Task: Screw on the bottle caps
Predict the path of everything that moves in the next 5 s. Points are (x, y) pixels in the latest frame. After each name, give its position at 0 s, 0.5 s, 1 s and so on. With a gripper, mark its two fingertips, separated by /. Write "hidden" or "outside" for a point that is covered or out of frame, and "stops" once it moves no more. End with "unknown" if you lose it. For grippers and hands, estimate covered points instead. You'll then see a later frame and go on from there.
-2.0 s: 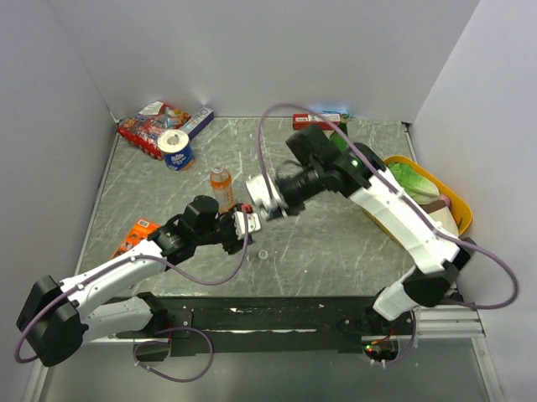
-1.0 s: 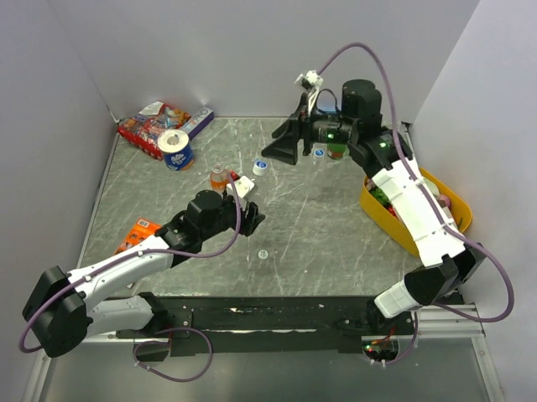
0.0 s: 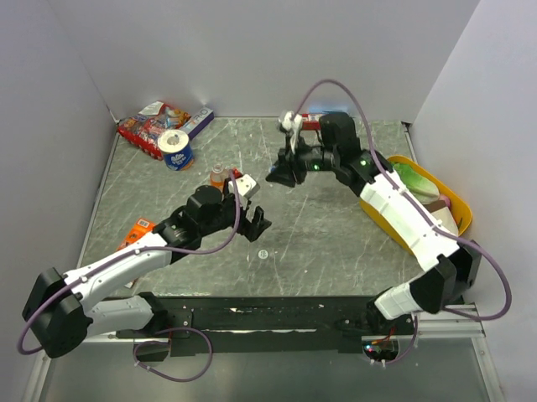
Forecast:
clear bottle with blue cap: (274, 185) (287, 189) (285, 183) (286, 179) stops
bottle with orange label: (222, 190) (222, 190) (222, 190) (222, 190) (222, 190) (222, 190) (222, 190) (224, 179) (225, 171) (227, 187) (227, 190)
robot's left gripper: (251, 203)/(270, 222) (226, 209)/(246, 228) (215, 203)/(236, 219) (211, 200)/(233, 215) (183, 168)/(210, 177) (128, 153)/(161, 154) (136, 163)/(168, 165) (171, 186)/(194, 200) (202, 194)/(217, 216) (226, 199)/(234, 223) (235, 200)/(242, 223)
robot's right gripper: (267, 177)/(271, 169) (282, 186)/(285, 178) (280, 178)/(284, 171) (278, 181)/(286, 168) (256, 147)/(268, 127) (214, 174)/(223, 155) (209, 170)/(214, 157) (213, 167)/(215, 159) (218, 150)/(217, 140) (217, 164)/(216, 155) (215, 164)/(214, 156)

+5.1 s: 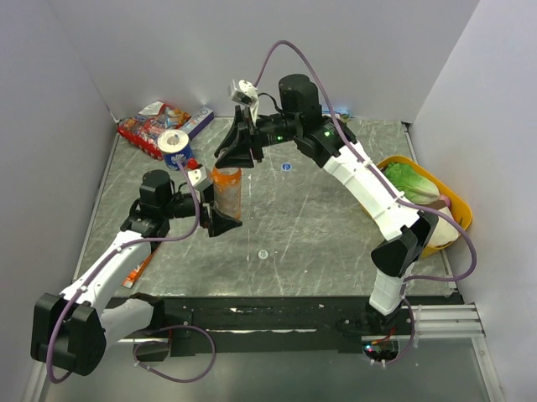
bottle with orange label: (227, 190) (224, 197) (224, 195) (218, 194) (190, 188) (176, 185) (175, 184) (176, 184) (178, 185) (201, 207) (230, 236)
white bottle cap: (263, 254) (263, 254) (263, 254) (263, 254) hidden hidden hidden hidden hidden hidden (273, 223)
robot's left gripper: (235, 199)/(242, 223) (238, 198)/(243, 218) (238, 203)/(242, 217) (221, 204)/(229, 219) (193, 205)/(207, 216) (181, 201)/(196, 209) (180, 201)/(196, 209) (181, 202)/(196, 209) (182, 202)/(197, 209) (201, 214)/(211, 228) (233, 235)/(235, 254)
robot's right gripper: (214, 165)/(214, 156) (211, 168)/(211, 160) (211, 167)/(211, 157) (262, 173)/(262, 149) (273, 260)/(262, 249) (272, 257)/(259, 249) (270, 256)/(259, 250) (269, 258)/(258, 253) (266, 259)/(259, 255) (265, 223)/(259, 215) (276, 228)/(270, 218)

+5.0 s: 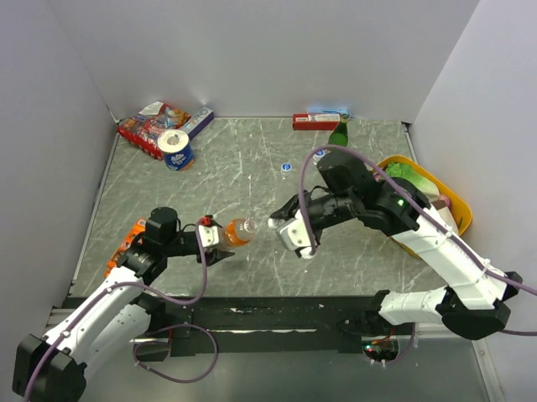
bottle with orange label: (230, 236) (237, 240) (237, 240) (229, 231) (222, 215) (221, 211) (221, 209) (229, 219) (240, 233) (244, 237) (245, 238)
white bottle cap: (274, 223) (263, 229) (259, 232) (246, 219) (229, 198) (226, 191) (226, 187) (238, 202) (253, 221) (260, 228) hidden
robot's left gripper: (231, 234)/(234, 253) (239, 238)/(241, 257) (239, 236)/(241, 255) (230, 225)/(237, 243) (220, 213)/(233, 226) (222, 215)/(235, 227) (223, 213)/(237, 224) (232, 220)/(243, 234) (243, 234)/(248, 251) (247, 236)/(249, 254) (248, 237)/(250, 255)
robot's right gripper: (277, 227)/(271, 217) (265, 233)/(259, 224) (264, 237)/(257, 228) (250, 225)/(244, 215) (229, 200)/(228, 190) (229, 198)/(231, 189) (234, 205)/(236, 186) (261, 198)/(261, 173) (286, 242)/(267, 220) (269, 235)/(255, 220) (259, 225)/(246, 212)

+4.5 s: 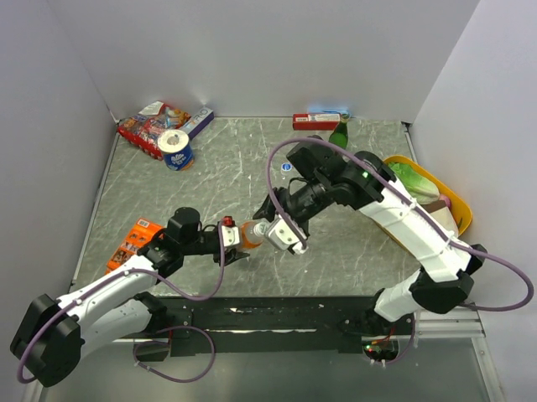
bottle with orange label: (244, 237) (245, 238) (246, 238) (247, 236) (247, 235) (246, 235) (242, 225) (236, 208) (240, 214) (246, 227) (244, 218)
white bottle cap: (261, 229) hidden hidden (263, 229) (263, 227) (263, 227) hidden (248, 187) (251, 198) (261, 215) (259, 204)
robot's left gripper: (247, 236)/(249, 254) (248, 237)/(250, 255) (247, 237)/(250, 255) (247, 235)/(249, 254) (246, 233)/(250, 251) (247, 231)/(250, 250) (236, 217)/(245, 233) (223, 213)/(237, 223) (238, 221)/(247, 237) (246, 229)/(251, 247) (247, 229)/(251, 247)
robot's right gripper: (268, 233)/(254, 219) (259, 225)/(246, 212) (269, 229)/(253, 213) (271, 233)/(257, 220) (272, 232)/(259, 220) (271, 232)/(262, 223) (262, 212)/(257, 203) (249, 194)/(253, 184) (287, 209)/(283, 186) (277, 232)/(263, 211) (268, 226)/(260, 215)

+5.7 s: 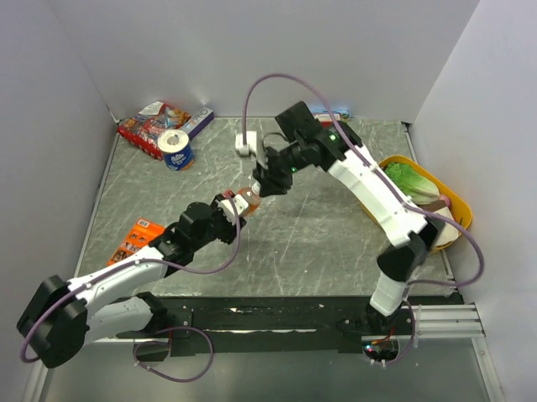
bottle with orange label: (242, 205) (244, 198) (251, 222) (253, 230) (253, 226) (247, 208) (243, 200) (250, 228) (249, 228) (250, 220) (248, 194)
white bottle cap: (257, 188) (256, 181) (268, 209) (270, 221) hidden hidden (259, 183) (267, 217) (267, 219) hidden (254, 167)
robot's left gripper: (232, 210)/(244, 223) (232, 204)/(246, 216) (248, 232)/(253, 249) (250, 233)/(254, 251) (250, 232)/(253, 250) (228, 200)/(241, 212) (234, 207)/(246, 221) (244, 230)/(249, 248) (246, 229)/(250, 247) (248, 224)/(253, 241) (246, 199)/(261, 209)
robot's right gripper: (259, 196)/(259, 187) (264, 200)/(270, 184) (284, 218)/(275, 191) (283, 237)/(268, 218) (274, 227)/(267, 218) (254, 179)/(258, 173) (272, 169)/(275, 153) (275, 224)/(263, 201) (276, 230)/(263, 212) (267, 215)/(261, 206) (250, 166)/(254, 159)

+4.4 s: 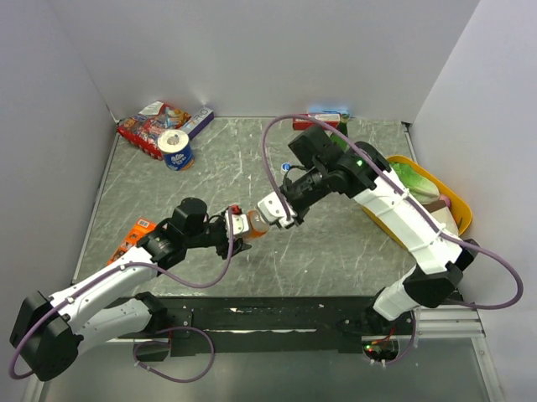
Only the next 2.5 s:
bottle with orange label: (250, 227) (250, 194) (242, 193) (248, 196) (249, 205) (250, 205)
white bottle cap: hidden (257, 168) (246, 164) (246, 165) hidden hidden
robot's left gripper: (247, 228)/(251, 246) (246, 201)/(260, 211) (222, 206)/(244, 222) (179, 200)/(206, 212) (161, 198)/(188, 200) (165, 198)/(191, 201)
robot's right gripper: (267, 222)/(262, 214) (252, 169)/(255, 163) (242, 167)/(245, 159) (245, 178)/(248, 171) (242, 191)/(245, 183) (242, 192)/(246, 179)

